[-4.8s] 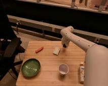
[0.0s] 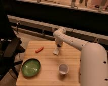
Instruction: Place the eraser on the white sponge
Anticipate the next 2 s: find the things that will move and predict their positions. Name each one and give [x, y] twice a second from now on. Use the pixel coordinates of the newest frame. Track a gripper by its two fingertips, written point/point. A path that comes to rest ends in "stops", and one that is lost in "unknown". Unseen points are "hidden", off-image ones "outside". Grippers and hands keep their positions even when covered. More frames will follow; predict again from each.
dark eraser: [59, 46] [59, 46] [59, 46] [58, 48] [57, 50]
robot's right gripper: [60, 46]/[59, 46] [60, 46]/[59, 46] [60, 46]/[58, 46] [58, 49]/[57, 49] [59, 52]/[56, 51]

